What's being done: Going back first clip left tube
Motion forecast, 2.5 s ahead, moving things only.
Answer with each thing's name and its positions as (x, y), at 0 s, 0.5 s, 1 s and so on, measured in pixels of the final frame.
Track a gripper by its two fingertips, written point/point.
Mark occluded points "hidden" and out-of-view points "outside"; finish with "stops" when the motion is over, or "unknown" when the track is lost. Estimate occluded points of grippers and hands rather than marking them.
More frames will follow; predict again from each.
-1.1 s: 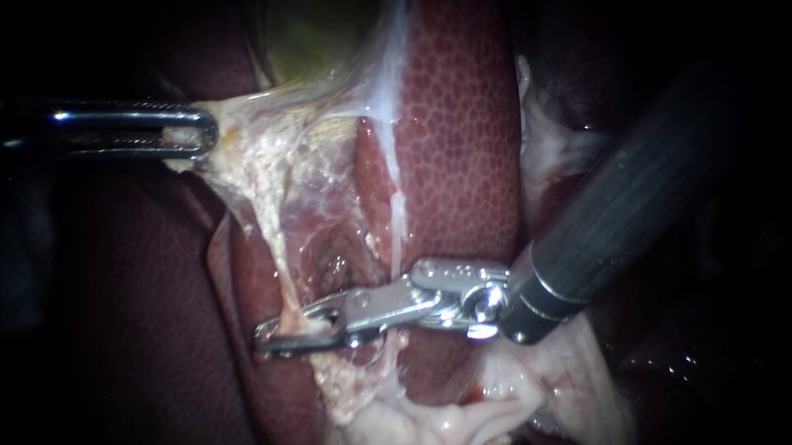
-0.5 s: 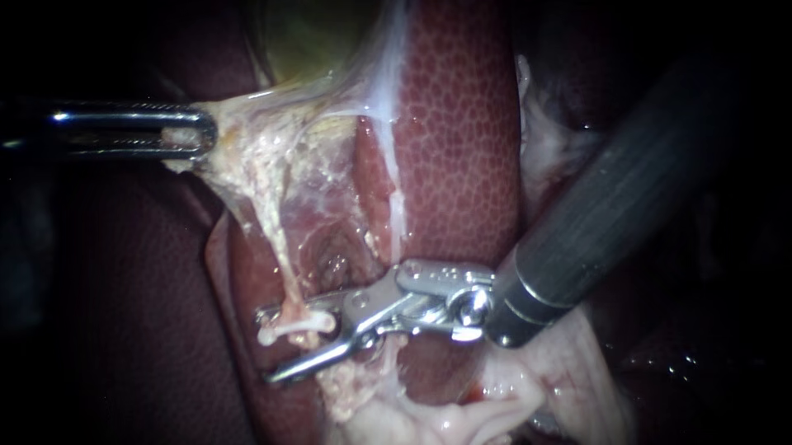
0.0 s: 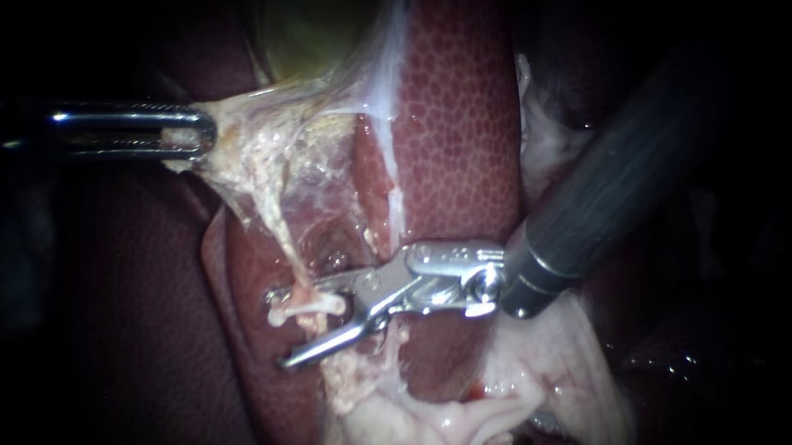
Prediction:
white surgical clip: (306, 307) (298, 315) (301, 322) (308, 328) (330, 330) (352, 332)
gallbladder neck with pale duct: (281, 171) (278, 172) (278, 173) (284, 176) (311, 183) (339, 190)
left gripper: (217, 133)/(213, 142) (215, 133)/(212, 142) (214, 133)/(210, 142) (223, 136)/(219, 145) (275, 150)/(271, 159) (326, 164)/(323, 173)
right gripper: (266, 297)/(281, 363) (283, 269)/(297, 334) (376, 237)/(393, 305) (452, 211)/(471, 282) (460, 213)/(479, 286) (469, 215)/(487, 289)

